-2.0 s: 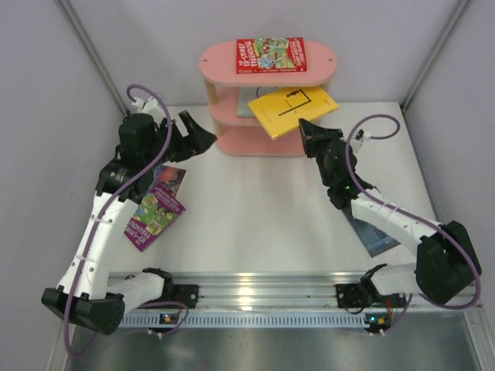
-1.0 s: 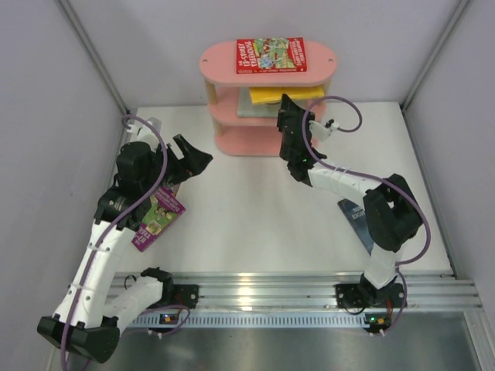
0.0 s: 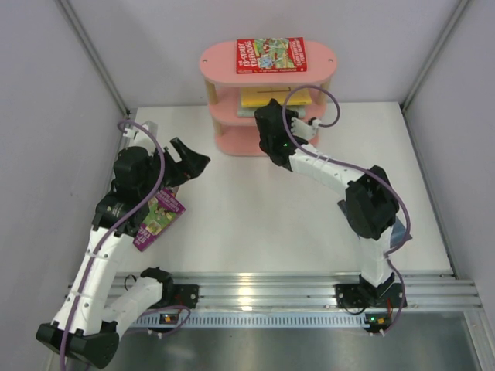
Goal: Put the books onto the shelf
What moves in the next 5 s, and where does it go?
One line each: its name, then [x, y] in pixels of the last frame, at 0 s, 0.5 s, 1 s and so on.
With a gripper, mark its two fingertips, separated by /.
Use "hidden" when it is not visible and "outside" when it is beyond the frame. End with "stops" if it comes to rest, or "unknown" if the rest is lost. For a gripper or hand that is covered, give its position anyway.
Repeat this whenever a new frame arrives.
yellow book: [276, 90] [274, 92] [273, 94] [271, 96] stops
robot's left gripper: [188, 166]/[207, 158] [186, 166]/[206, 157] [186, 166]/[206, 158] [187, 166]/[207, 158] [187, 166]/[207, 157] [192, 158]/[212, 150] [188, 153]/[208, 143] stops
robot's right gripper: [273, 102]/[273, 103] [272, 104]/[272, 104] [269, 107]/[269, 112] [265, 106]/[266, 116] [270, 109]/[274, 122] [283, 124]/[283, 124] [274, 122]/[274, 122] [272, 122]/[272, 122] [273, 119]/[273, 119] [272, 116]/[272, 116] [271, 114]/[271, 114]

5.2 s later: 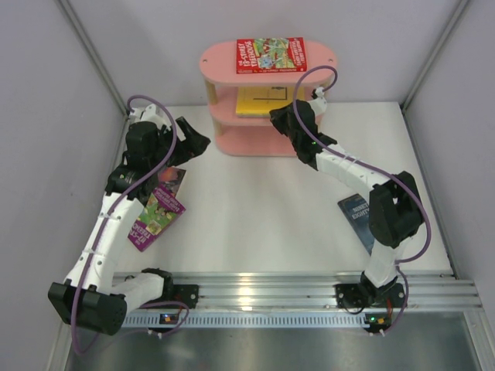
robot's left gripper: [187, 149]/[208, 140] [190, 147]/[207, 139] [219, 132]/[219, 132] [229, 117]/[229, 117] [234, 117]/[234, 117] [237, 115]/[237, 115] [238, 116]/[238, 116] [239, 116]/[239, 116] stops
robot's right gripper: [272, 112]/[272, 112] [271, 113]/[271, 113] [296, 111]/[296, 111] [299, 117]/[299, 117] [301, 117]/[301, 117] [303, 115]/[303, 115] [304, 114]/[304, 114] stops

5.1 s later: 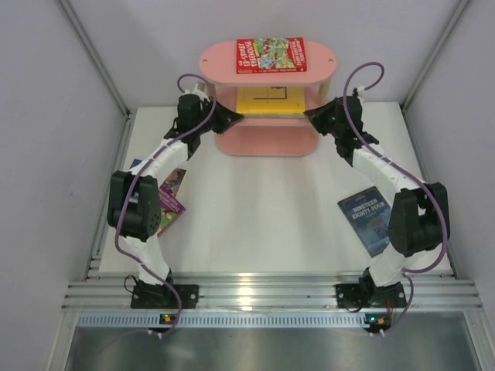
dark blue Nineteen Eighty-Four book: [374, 221] [374, 221] [374, 221] [374, 221] [374, 221] [374, 221] [352, 212] [330, 203] [316, 198] [309, 199] [299, 201]
robot's left gripper: [242, 116]/[242, 116] [242, 113]/[242, 113] [241, 116]/[241, 116] [228, 140]/[244, 129] [235, 190]/[254, 185] [233, 191]/[252, 187] [233, 193]/[252, 189] [233, 194]/[252, 189] [236, 202]/[253, 194] stops
robot's right gripper: [307, 112]/[307, 112] [307, 112]/[307, 112] [312, 112]/[312, 112] [359, 141]/[368, 157] [408, 225]/[416, 253] [406, 235]/[412, 264] [394, 220]/[398, 236] [363, 212]/[363, 212] [343, 217]/[345, 220] [349, 187]/[360, 197] [310, 194]/[318, 197]

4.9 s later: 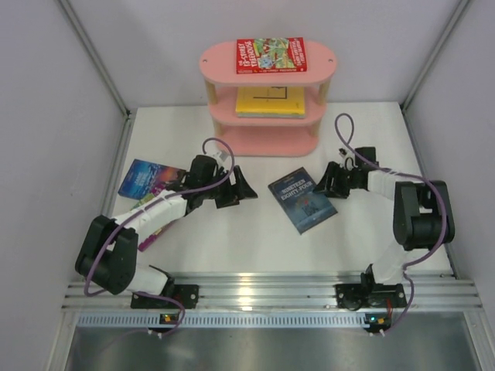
dark blue Nineteen Eighty-Four book: [302, 200] [281, 206] [273, 203] [272, 203] [272, 203] [268, 204] [265, 205] [265, 206] [268, 205] [269, 198] [273, 187]
robot's left gripper: [239, 202]/[256, 195] [233, 206]/[250, 198] [232, 210]/[249, 202] [234, 210]/[250, 203] [239, 207]/[254, 201] [244, 208]/[257, 202] [237, 210]/[252, 203] [249, 214]/[258, 207] [257, 212]/[262, 206] [261, 207]/[262, 205] [272, 190]/[274, 187]
robot's right gripper: [314, 191]/[323, 195] [299, 205]/[304, 207] [294, 205]/[294, 206] [293, 205]/[295, 206] [293, 197]/[301, 199] [284, 200]/[285, 201] [283, 201]/[284, 201] [283, 201]/[283, 201] [284, 200]/[284, 200] [292, 191]/[305, 203] [305, 195]/[311, 218]

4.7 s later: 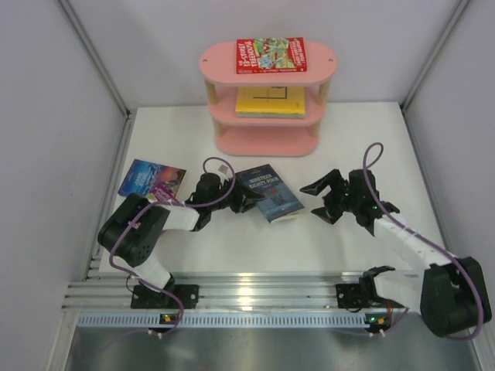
dark blue Nineteen Eighty-Four book: [269, 193] [277, 181] [278, 177] [279, 172] [275, 160] [271, 147] [267, 141] [265, 136] [266, 137] [266, 141] [266, 142]
robot's left gripper: [264, 199]/[265, 196] [277, 187]/[278, 184] [280, 191]/[281, 188] [269, 189]/[275, 176] [273, 172]/[274, 169] [274, 159]/[274, 157] [275, 152]/[275, 149] [271, 146]/[272, 143] [276, 150]/[277, 141] [273, 165]/[276, 146] [247, 170]/[249, 151]
robot's right gripper: [301, 190]/[312, 210] [303, 198]/[307, 222] [304, 197]/[305, 201] [293, 177]/[294, 179] [294, 161]/[294, 162] [292, 147]/[292, 148] [293, 138]/[297, 145] [314, 144]/[320, 153] [319, 146]/[327, 155] [316, 154]/[324, 165] [295, 161]/[300, 174]

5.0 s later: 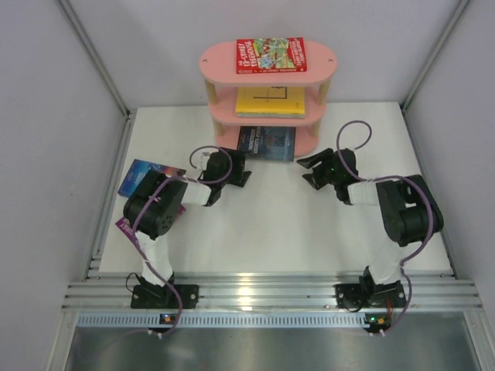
dark blue Nineteen Eighty-Four book: [266, 142] [266, 141] [265, 139] [265, 138] [265, 136] [267, 133] stops
robot's left gripper: [250, 171]/[252, 152] [222, 170]/[227, 152] [219, 184]/[227, 167] [217, 186]/[226, 170] [216, 187]/[224, 171] [215, 185]/[224, 169] [214, 185]/[223, 169] [214, 185]/[222, 170] [207, 184]/[216, 168] [149, 196]/[154, 170] [139, 228]/[141, 203]
robot's right gripper: [298, 161]/[303, 174] [272, 160]/[274, 172] [270, 151]/[271, 160] [272, 152]/[272, 154] [273, 150]/[273, 152] [275, 146]/[275, 148] [274, 144]/[274, 147] [274, 143]/[274, 148] [272, 141]/[274, 149] [217, 177]/[228, 188] [173, 198]/[185, 204]

